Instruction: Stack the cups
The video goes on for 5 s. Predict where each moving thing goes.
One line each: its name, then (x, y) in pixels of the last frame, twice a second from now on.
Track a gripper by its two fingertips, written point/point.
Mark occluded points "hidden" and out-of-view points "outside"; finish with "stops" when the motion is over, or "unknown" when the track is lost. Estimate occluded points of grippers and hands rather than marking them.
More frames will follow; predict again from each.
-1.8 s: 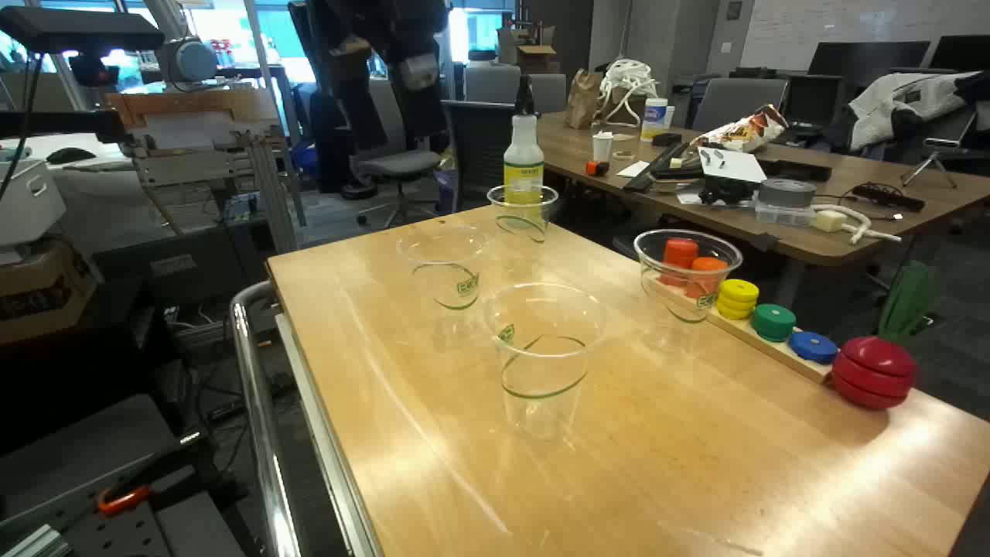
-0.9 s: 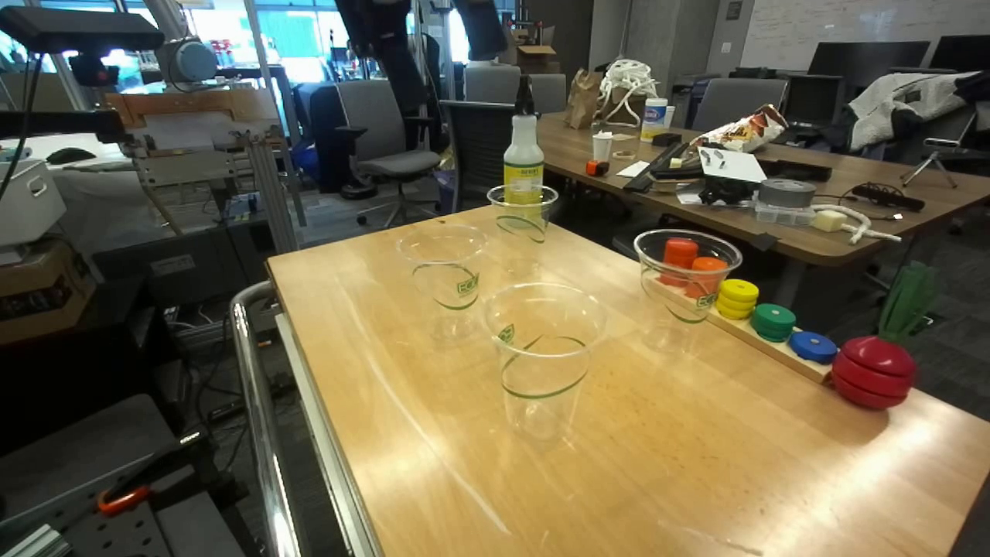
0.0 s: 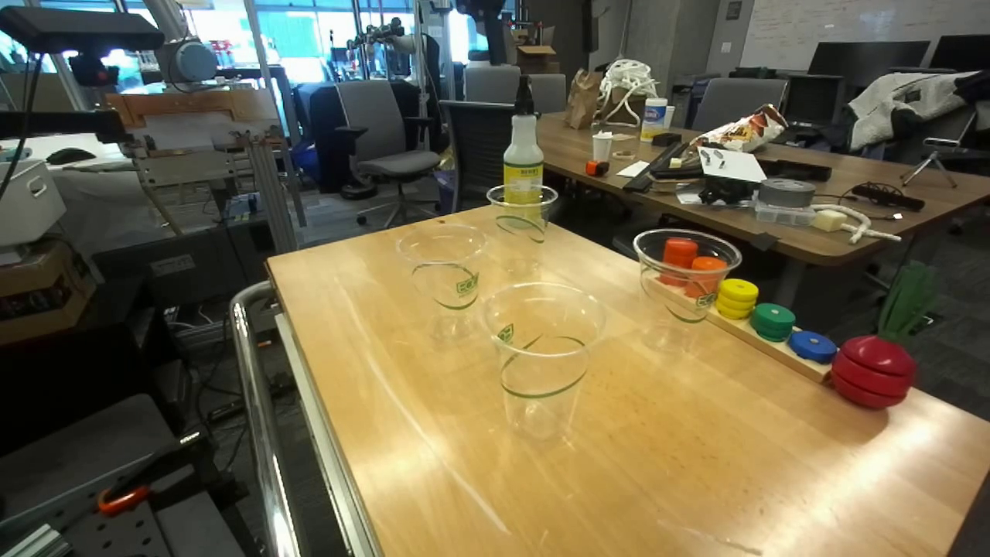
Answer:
clear plastic cup with green stripe: (523, 227) (523, 227) (523, 227) (523, 227) (523, 228) (523, 230) (548, 208) (595, 167) (642, 126) (665, 155) (677, 199)
gripper: (591, 52)/(504, 66) (559, 134)/(486, 122) (574, 180)/(506, 164) (592, 196)/(525, 179) (573, 219)/(513, 202) (562, 228)/(537, 223) (561, 212)/(557, 211) (602, 129)/(597, 128) (695, 73)/(689, 73) (720, 140)/(713, 139) (728, 186)/(722, 184)

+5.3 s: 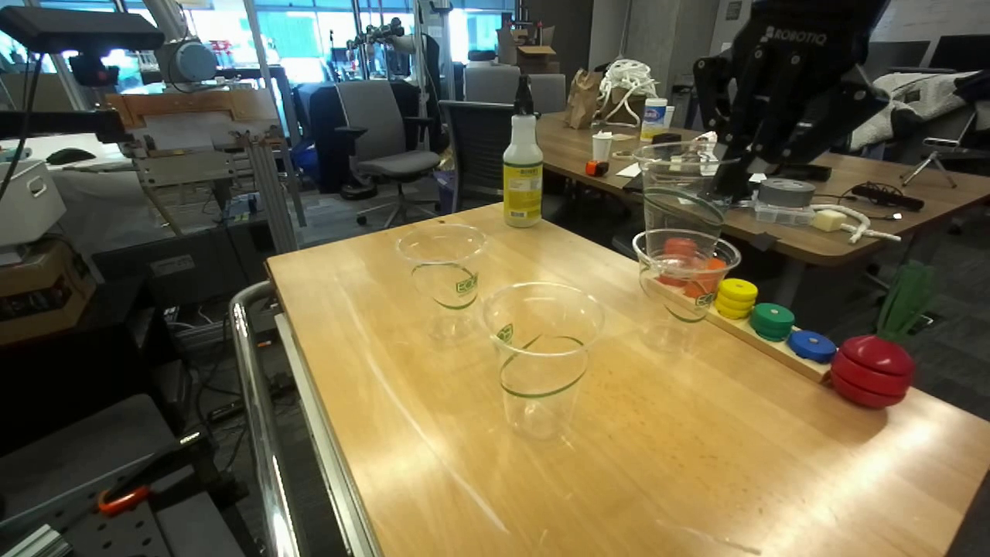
clear plastic cup with green stripe: (681, 218) (689, 280) (688, 285) (688, 285) (688, 285) (684, 272) (679, 258) (671, 241) (600, 172) (490, 139) (430, 140)
clear plastic cup with green stripe: (681, 288) (688, 294) (687, 294) (687, 294) (687, 294) (683, 281) (678, 268) (671, 250) (602, 180) (493, 148) (433, 148)
gripper: (730, 203)/(724, 200) (759, 222)/(698, 197) (784, 224)/(689, 189) (772, 257)/(686, 219) (772, 285)/(691, 239) (728, 305)/(680, 272) (699, 297)/(693, 292) (696, 256)/(692, 252) (629, 168)/(624, 165) (505, 113)/(500, 112) (436, 118)/(431, 117)

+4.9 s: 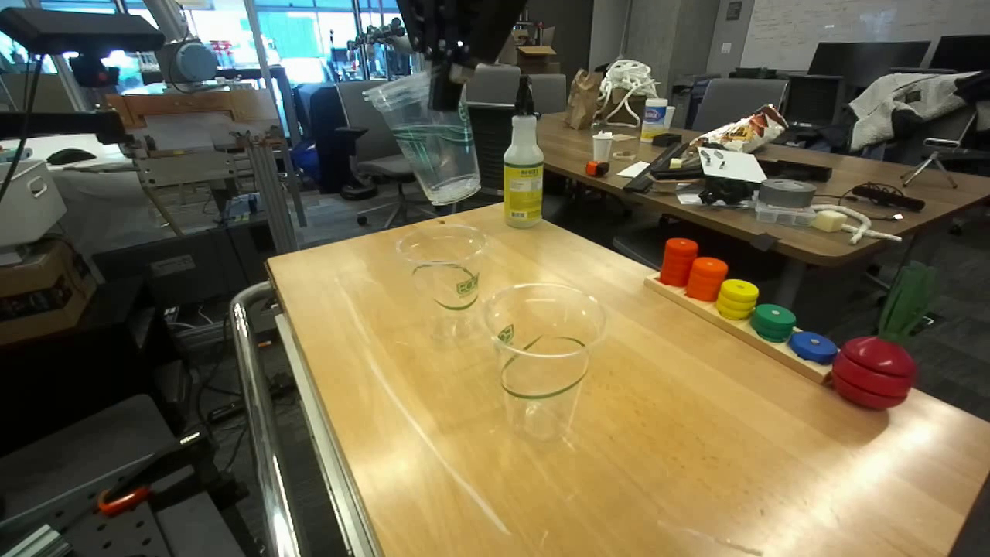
clear plastic cup with green stripe: (433, 135) (422, 154) (411, 173) (428, 218) (445, 263) stops
clear plastic cup with green stripe: (436, 142) (425, 162) (415, 181) (430, 225) (445, 269) stops
gripper: (449, 114)/(444, 113) (424, 132)/(419, 130) (436, 171)/(431, 169) (446, 206)/(441, 203) (474, 217)/(435, 196) (552, 206)/(469, 188) (570, 200)/(489, 194) (539, 206)/(464, 189) (523, 221)/(448, 200) (524, 237)/(446, 213) (521, 261)/(444, 236)

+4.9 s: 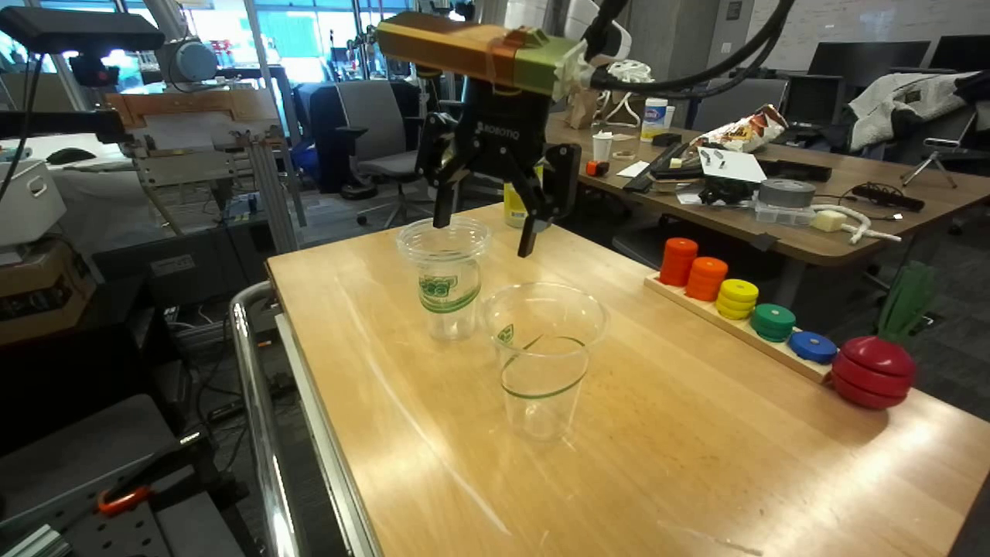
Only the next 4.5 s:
clear plastic cup with green stripe: (447, 271) (447, 271) (452, 271) (453, 246) (451, 178) (474, 134) (504, 177) (536, 225) (531, 261) (554, 293)
clear plastic cup with green stripe: (447, 277) (447, 277) (452, 277) (454, 253) (452, 187) (477, 144) (506, 188) (536, 235) (531, 272) (552, 304)
clear plastic cup with green stripe: (449, 283) (449, 283) (453, 285) (455, 261) (455, 196) (480, 156) (508, 200) (538, 246) (532, 283) (552, 315)
gripper: (523, 257)/(444, 231) (508, 275)/(458, 257) (491, 263)/(484, 260) (493, 248)/(485, 245) (490, 173)/(482, 169) (518, 96)/(508, 91) (539, 147)/(532, 141) (577, 204)/(570, 197) (567, 250)/(560, 242) (586, 287)/(579, 279)

